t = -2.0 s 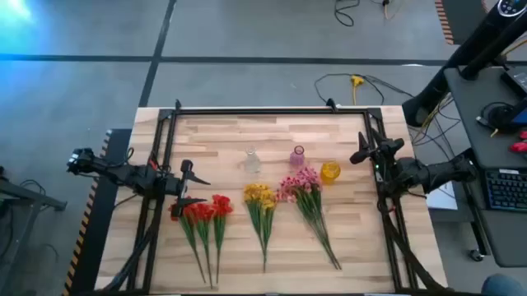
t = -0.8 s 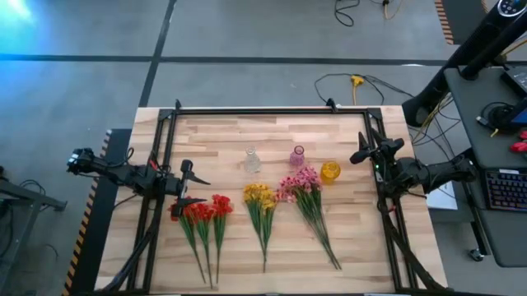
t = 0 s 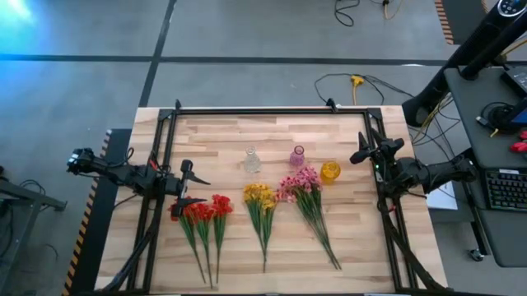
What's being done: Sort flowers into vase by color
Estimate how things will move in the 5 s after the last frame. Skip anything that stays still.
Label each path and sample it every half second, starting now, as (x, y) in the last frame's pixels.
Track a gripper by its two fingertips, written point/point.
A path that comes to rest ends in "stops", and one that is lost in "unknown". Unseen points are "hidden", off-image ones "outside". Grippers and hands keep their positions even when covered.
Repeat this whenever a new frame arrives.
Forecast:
robot's left gripper: (209, 186)/(207, 200) (209, 186)/(207, 200) (209, 186)/(207, 200) (209, 186)/(207, 200) (209, 186)/(207, 200) (202, 176)/(196, 186) (197, 168)/(190, 177) (206, 170)/(200, 180) (221, 169)/(222, 182) (219, 164)/(221, 178) (218, 160)/(221, 173)
robot's right gripper: (357, 133)/(368, 129) (356, 133)/(367, 130) (342, 144)/(346, 139) (333, 146)/(338, 140) (318, 154)/(325, 146) (341, 169)/(351, 162) (345, 185)/(354, 176) (338, 183)/(347, 174) (302, 208)/(310, 200) (304, 216)/(312, 208) (301, 215)/(308, 208)

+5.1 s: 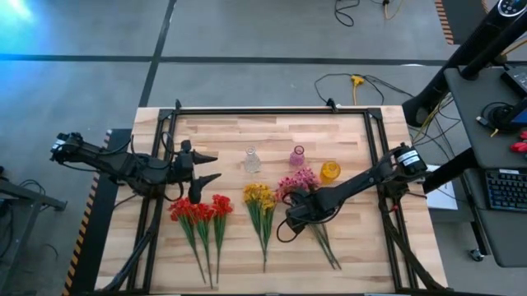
pink flower stem: (309, 210) (307, 208) (305, 210) (298, 202) (286, 198) (272, 198) (264, 197) (267, 192) (270, 185) (273, 178) (254, 167)
pink flower stem: (314, 207) (311, 206) (310, 207) (304, 198) (295, 192) (286, 192) (282, 192) (286, 190) (290, 186) (294, 183) (298, 185)
pink flower stem: (314, 210) (311, 206) (309, 202) stops
robot's left gripper: (218, 160)/(221, 173) (218, 160)/(221, 173) (218, 160)/(222, 174) (221, 164)/(223, 178) (240, 189)/(237, 204) (261, 198)/(255, 219) (276, 199)/(272, 219) (278, 197)/(275, 211) (276, 205)/(276, 205) (256, 189)/(256, 189) (232, 203)/(232, 203)
robot's right gripper: (300, 215)/(306, 209) (302, 211)/(303, 211) (305, 209)/(305, 209) (301, 210)/(301, 209) (289, 205)/(289, 205) (278, 207)/(278, 206) (274, 205)/(274, 205) (274, 203)/(274, 203) (274, 203)/(274, 203) (294, 200)/(294, 200) (311, 198)/(311, 198)

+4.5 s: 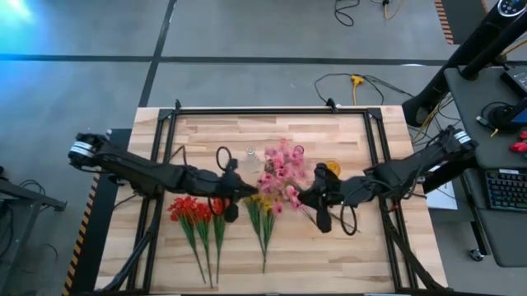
pink flower stem: (273, 178) (254, 167) (235, 156) (215, 128) (201, 148) (179, 153) stops
pink flower stem: (294, 183) (298, 185) (303, 187) (301, 188) (301, 186) (302, 167) (295, 150) (300, 157) (324, 145) (330, 137) (337, 129)
robot's left gripper: (256, 189)/(256, 189) (232, 203)/(232, 203) (211, 183)/(211, 183) (193, 150)/(194, 150) (192, 145)/(195, 149) (199, 145)/(205, 152) (225, 186)/(224, 194) (231, 180)/(231, 188) (229, 169)/(231, 176) (224, 170)/(226, 177) (222, 161)/(225, 168)
robot's right gripper: (294, 200)/(294, 200) (311, 198)/(311, 198) (312, 192)/(312, 192) (309, 194)/(309, 194) (307, 190)/(308, 190) (307, 174)/(307, 173) (299, 157)/(299, 157) (299, 161)/(300, 161) (318, 149)/(318, 149) (331, 133)/(331, 133) (341, 125)/(341, 125)

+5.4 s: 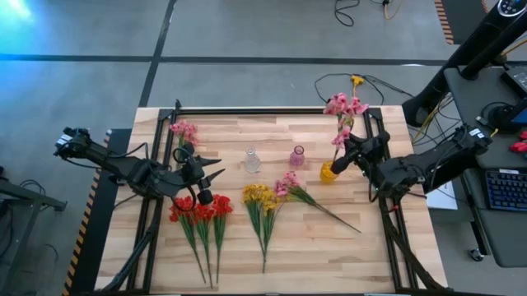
pink flower stem: (343, 123) (340, 129) (337, 135) (333, 138) (329, 142) (326, 134) stops
robot's left gripper: (222, 161)/(225, 168) (222, 161)/(225, 168) (222, 161)/(225, 168) (222, 161)/(225, 168) (222, 161)/(225, 168) (222, 161)/(225, 168) (222, 162)/(225, 169) (228, 168)/(230, 175) (228, 168)/(231, 175) (228, 169)/(230, 176) (229, 181)/(231, 188)
robot's right gripper: (341, 131)/(341, 130) (339, 135)/(340, 135) (336, 140)/(336, 140) (334, 141)/(334, 141) (331, 143)/(333, 142) (330, 143)/(337, 139) (323, 148)/(331, 142) (308, 177)/(313, 168) (308, 199)/(314, 189) (285, 214)/(292, 207) (270, 223)/(281, 215)

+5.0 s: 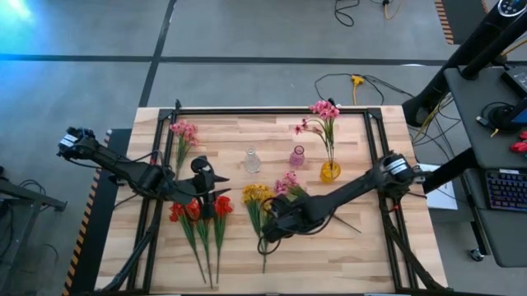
yellow flower stem: (268, 222) (268, 222) (267, 221) (273, 215) (278, 206) (263, 202) (261, 201) (260, 196) (254, 188) (251, 162) (249, 133)
robot's left gripper: (229, 181)/(231, 188) (229, 181)/(230, 189) (229, 182)/(230, 189) (229, 182)/(230, 189) (233, 206)/(232, 214) (237, 201)/(236, 213) (254, 200)/(254, 218) (267, 193)/(267, 206) (267, 194)/(267, 195) (261, 178)/(261, 178) (252, 140)/(252, 140)
robot's right gripper: (270, 223)/(281, 215) (264, 222)/(277, 213) (268, 216)/(272, 214) (272, 208)/(272, 208) (280, 198)/(280, 198) (260, 204)/(260, 204) (259, 201)/(259, 201) (258, 196)/(257, 196) (253, 186)/(253, 185) (262, 176)/(264, 163) (270, 173)/(272, 158)

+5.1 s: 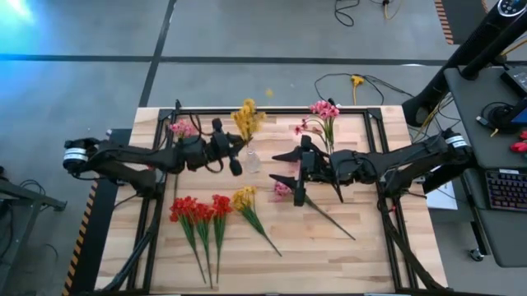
yellow flower stem: (249, 127) (252, 125) (251, 126) (250, 128) (251, 136) stops
robot's left gripper: (252, 135)/(252, 136) (257, 136)/(257, 136) (254, 138)/(254, 139) (253, 138)/(255, 140) (252, 138)/(256, 144) (245, 141)/(251, 151) (227, 149)/(232, 159) (216, 171)/(221, 181) (210, 213)/(219, 220) (217, 233)/(228, 241) (213, 233)/(224, 240)
robot's right gripper: (269, 174)/(272, 158) (269, 175)/(272, 159) (269, 175)/(272, 159) (269, 176)/(273, 158) (269, 177)/(273, 158) (269, 178)/(273, 159) (274, 180)/(278, 163) (282, 183)/(286, 165) (288, 196)/(290, 177) (292, 204)/(292, 184) (296, 215)/(295, 194)

